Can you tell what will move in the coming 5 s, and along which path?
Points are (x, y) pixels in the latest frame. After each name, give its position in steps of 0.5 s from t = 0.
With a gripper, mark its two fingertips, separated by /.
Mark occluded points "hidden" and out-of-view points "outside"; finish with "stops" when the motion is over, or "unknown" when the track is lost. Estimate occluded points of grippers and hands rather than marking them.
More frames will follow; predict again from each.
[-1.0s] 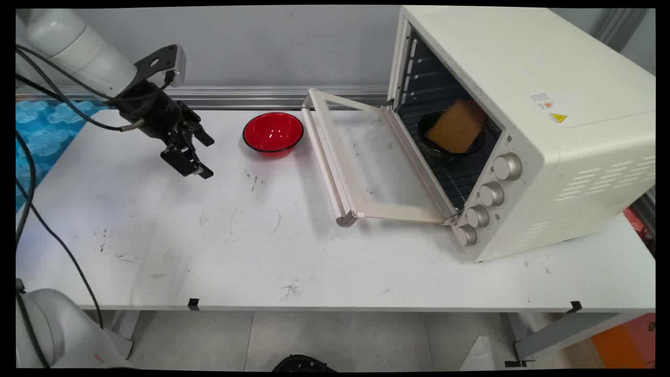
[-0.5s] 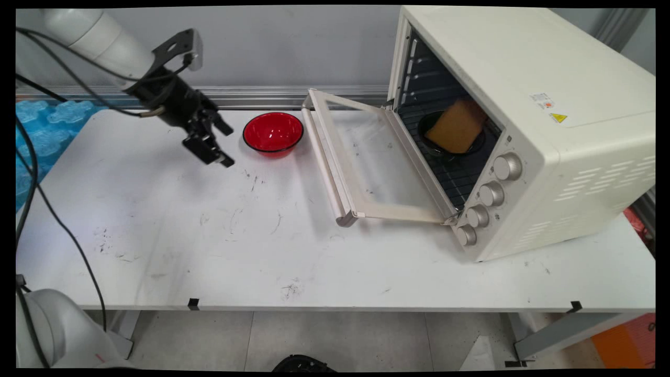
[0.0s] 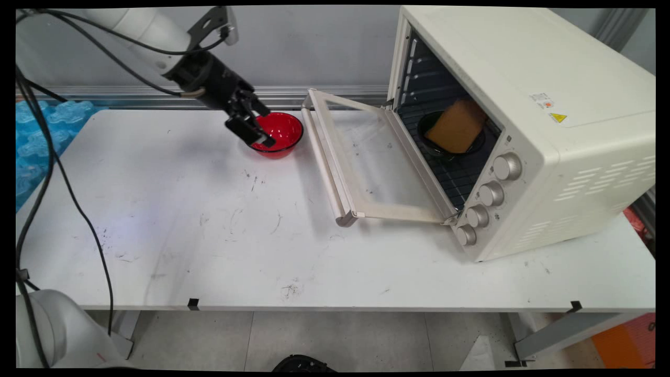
oven door with glass window: (372, 159) (372, 159) (372, 159) (372, 159) (372, 159) (372, 158) (374, 154) (378, 149) (384, 142) (390, 135) (395, 131)
black robot gripper: (271, 143)/(267, 112) (288, 148)/(284, 127) (298, 155)/(295, 146) (308, 163)/(306, 159) (316, 168)/(314, 164) (318, 169)/(316, 164) (321, 162)/(319, 157) (327, 151)/(325, 146) (337, 135)/(334, 130) (346, 119)/(343, 114) (351, 111)/(348, 106)

